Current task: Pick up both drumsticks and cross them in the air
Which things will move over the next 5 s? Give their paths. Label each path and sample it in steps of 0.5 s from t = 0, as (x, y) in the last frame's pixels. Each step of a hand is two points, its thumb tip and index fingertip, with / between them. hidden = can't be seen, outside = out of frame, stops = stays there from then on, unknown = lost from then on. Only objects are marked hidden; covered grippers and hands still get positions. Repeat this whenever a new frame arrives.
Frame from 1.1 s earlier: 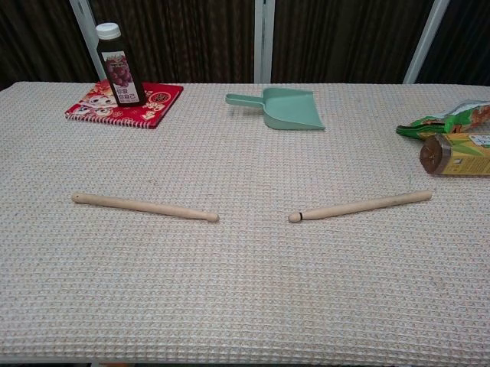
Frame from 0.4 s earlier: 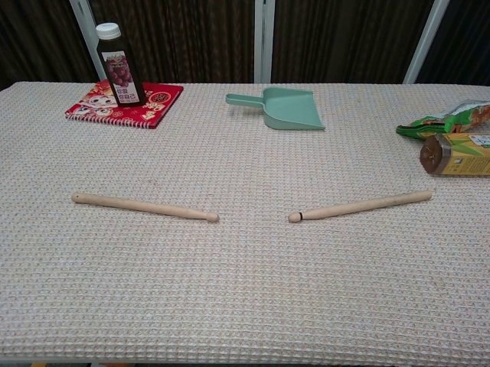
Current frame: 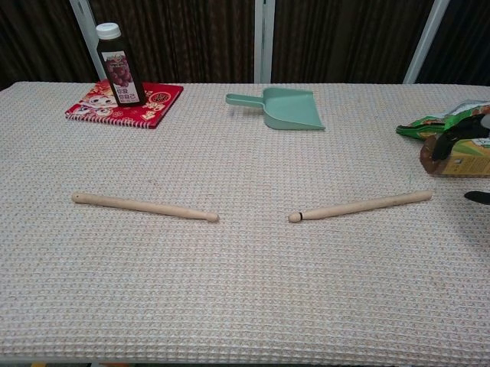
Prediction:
wooden drumstick with black ring: (361, 206) (361, 206) (361, 206) (362, 207) (360, 207) (366, 184) (386, 133) (422, 67) (424, 82) (423, 87) (427, 89)
left robot hand: outside outside outside outside outside outside outside (43, 180)/(69, 142) (97, 207)/(114, 182) (100, 208)/(111, 192) (103, 205)/(111, 193)
right robot hand: (465, 196)/(435, 159) (419, 201)/(400, 184) (405, 204)/(391, 191) (402, 205)/(391, 195) (401, 208)/(390, 196) (408, 187)/(397, 175) (435, 141)/(428, 127) (482, 82)/(482, 66) (479, 98)/(469, 82) (476, 103)/(467, 87) (480, 105)/(471, 89)

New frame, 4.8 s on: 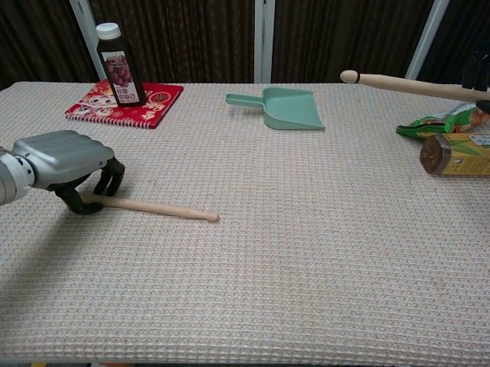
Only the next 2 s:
wooden drumstick with black ring: (424, 88) (430, 89) (429, 93) (330, 103) (261, 97)
plain wooden drumstick: (145, 206) (154, 196) (158, 138) (200, 98) (232, 89)
left robot hand: (101, 206)/(110, 194) (106, 204)/(113, 192) (114, 170)/(111, 161) (152, 144)/(148, 137) (179, 140)/(174, 132)
right robot hand: (477, 104)/(468, 88) (484, 107)/(475, 90) (475, 122)/(467, 108) (378, 149)/(373, 136) (314, 149)/(311, 137)

